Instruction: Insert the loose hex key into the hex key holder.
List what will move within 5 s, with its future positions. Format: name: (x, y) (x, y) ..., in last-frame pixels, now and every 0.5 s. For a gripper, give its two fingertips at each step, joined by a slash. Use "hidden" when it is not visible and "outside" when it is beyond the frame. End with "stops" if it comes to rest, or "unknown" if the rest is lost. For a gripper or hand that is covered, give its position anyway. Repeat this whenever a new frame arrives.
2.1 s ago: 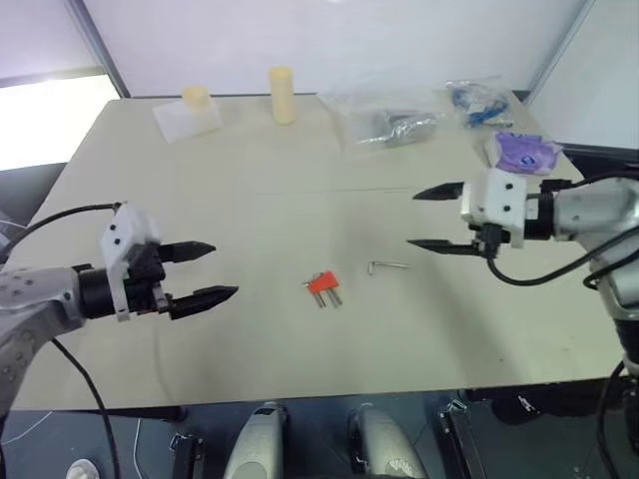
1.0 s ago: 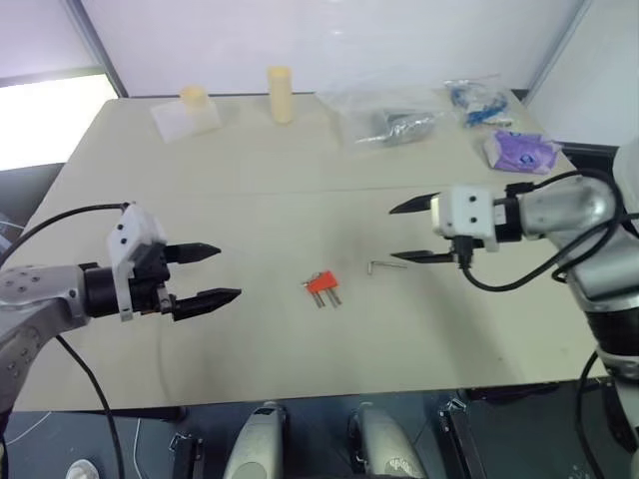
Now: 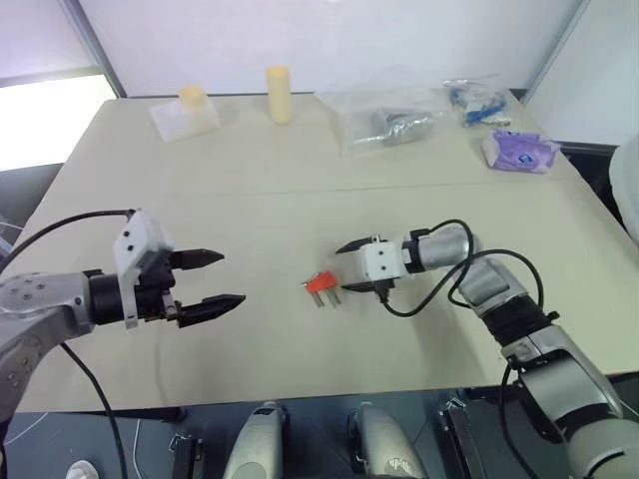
red hex key holder with keys: (323, 285) (320, 287) (316, 287) (315, 280) (309, 250) (302, 221) (297, 200) (294, 196) (294, 197) (293, 200) (288, 210)
left gripper: (225, 256)/(247, 297) (222, 254)/(245, 294) (222, 253)/(245, 293) (227, 247)/(250, 287) (244, 222)/(265, 257) (261, 196)/(280, 228) (276, 184)/(293, 212) (282, 187)/(303, 214) (289, 194)/(301, 208) (292, 199)/(299, 206) (286, 209)/(293, 216)
right gripper: (334, 252)/(340, 286) (326, 260)/(331, 294) (320, 262)/(324, 295) (321, 254)/(325, 286) (316, 230)/(320, 257) (311, 206)/(315, 228) (307, 188)/(310, 208) (306, 185)/(306, 204) (306, 194)/(304, 208) (312, 203)/(309, 213) (343, 225)/(343, 236)

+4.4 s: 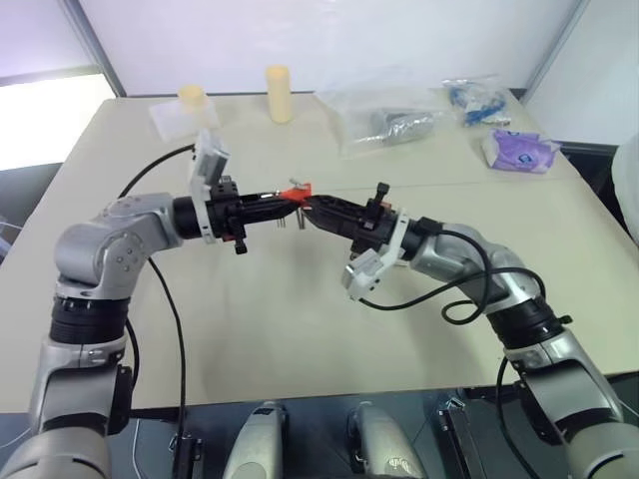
red hex key holder with keys: (294, 198) (289, 208) (284, 218) (280, 222) (277, 224) (277, 223) (281, 215) (282, 195) (284, 190) stops
silver hex key: (386, 265) (386, 265) (386, 265) (386, 264) (384, 262) (381, 259) (339, 127) (302, 131) (287, 148) stops
left gripper: (294, 198)/(301, 204) (288, 207)/(295, 214) (282, 217)/(289, 224) (279, 221)/(285, 228) (277, 224)/(283, 231) (277, 223)/(284, 230) (281, 214)/(288, 221) (282, 194)/(289, 201) (284, 189)/(291, 195) stops
right gripper: (306, 199)/(302, 209) (337, 220)/(336, 231) (368, 242)/(371, 254) (373, 250)/(376, 262) (369, 251)/(371, 261) (368, 253)/(367, 258) (337, 112)/(335, 118) (299, 113)/(298, 119) (284, 131)/(283, 137) stops

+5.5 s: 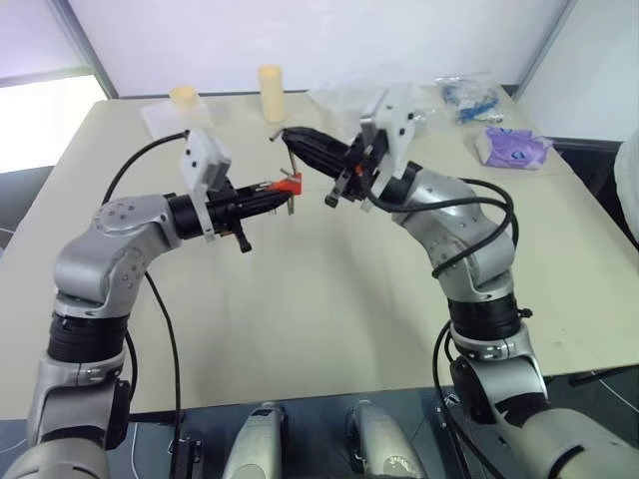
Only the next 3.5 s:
red hex key holder with keys: (286, 189) (283, 185) (280, 182) (280, 182) (287, 185) (321, 216) (368, 254) (362, 263)
silver hex key: (289, 148) (288, 145) (287, 145) (289, 154) (296, 176) (329, 215) (377, 255) (369, 265)
left gripper: (286, 188)/(293, 194) (282, 184)/(290, 189) (279, 181)/(287, 186) (279, 180)/(287, 186) (286, 183)/(294, 189) (319, 214)/(327, 220) (368, 252)/(375, 256) (361, 260)/(366, 264)
right gripper: (284, 129)/(282, 136) (285, 127)/(283, 134) (286, 128)/(284, 134) (296, 140)/(289, 154) (320, 168)/(299, 201) (377, 171)/(348, 211) (401, 173)/(376, 225) (396, 179)/(371, 229)

